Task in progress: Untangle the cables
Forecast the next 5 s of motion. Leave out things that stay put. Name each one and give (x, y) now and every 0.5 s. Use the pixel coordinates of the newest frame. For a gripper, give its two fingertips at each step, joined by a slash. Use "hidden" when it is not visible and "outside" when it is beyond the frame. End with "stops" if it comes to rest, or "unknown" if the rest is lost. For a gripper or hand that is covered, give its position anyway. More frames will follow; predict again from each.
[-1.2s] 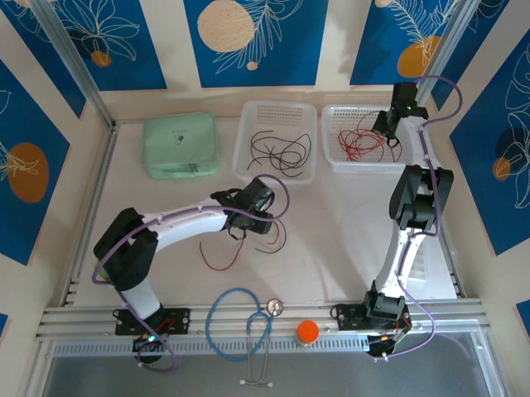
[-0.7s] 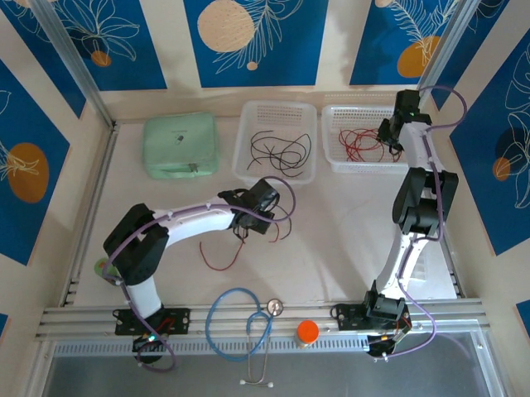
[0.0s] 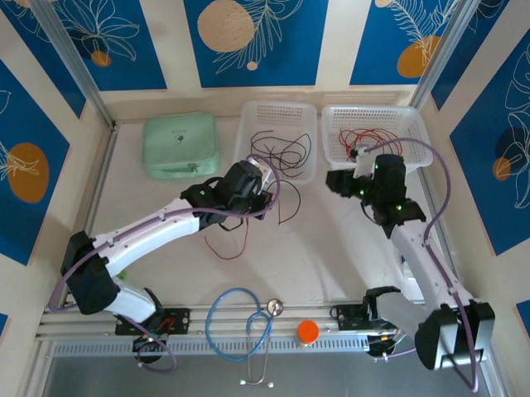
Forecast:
black cable: (273, 201) (272, 198) (272, 197) (277, 178) (276, 149) (274, 120) (273, 139) (276, 149) stops
red cable: (242, 226) (240, 227) (247, 227) (248, 237) (264, 237) (280, 238) stops
robot's left gripper: (267, 198)/(267, 198) (265, 196)/(265, 196) (260, 196)/(260, 196) (251, 200)/(251, 200) (232, 210)/(247, 214) (231, 211)/(253, 216) (227, 210)/(251, 216) (224, 212)/(248, 218) (201, 206)/(226, 208) (193, 207)/(218, 208) (195, 207)/(226, 209)
robot's right gripper: (328, 173)/(338, 172) (291, 199)/(300, 198) (298, 198)/(301, 199) (312, 160)/(313, 160) (318, 105)/(318, 105) (298, 93)/(298, 93) (291, 122)/(293, 123) (288, 139)/(297, 138) (275, 212)/(283, 206) (279, 231)/(282, 222) (283, 237)/(284, 228)

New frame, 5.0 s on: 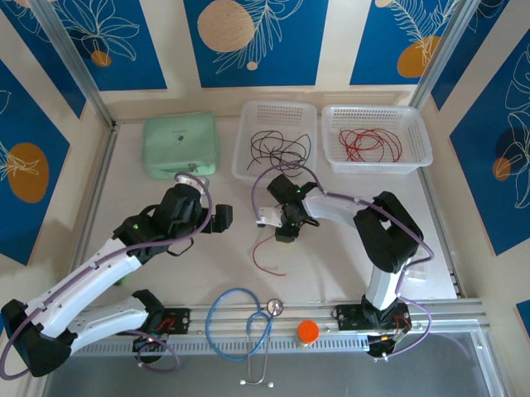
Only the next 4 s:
red cable: (280, 238) (277, 235) (288, 176) (349, 122) (370, 130) (371, 138) stops
robot's left gripper: (195, 207)/(226, 209) (201, 203)/(230, 210) (203, 198)/(230, 211) (189, 195)/(218, 206) (186, 194)/(217, 204) (181, 190)/(214, 197) (155, 182)/(190, 181) (143, 203)/(172, 200) (143, 191)/(172, 188)
robot's right gripper: (283, 237)/(284, 228) (284, 232)/(284, 231) (295, 175)/(295, 175) (359, 110)/(360, 110) (377, 130)/(377, 130) (366, 129)/(389, 126) (365, 148)/(391, 147) (349, 186)/(372, 186) (333, 192)/(357, 190)

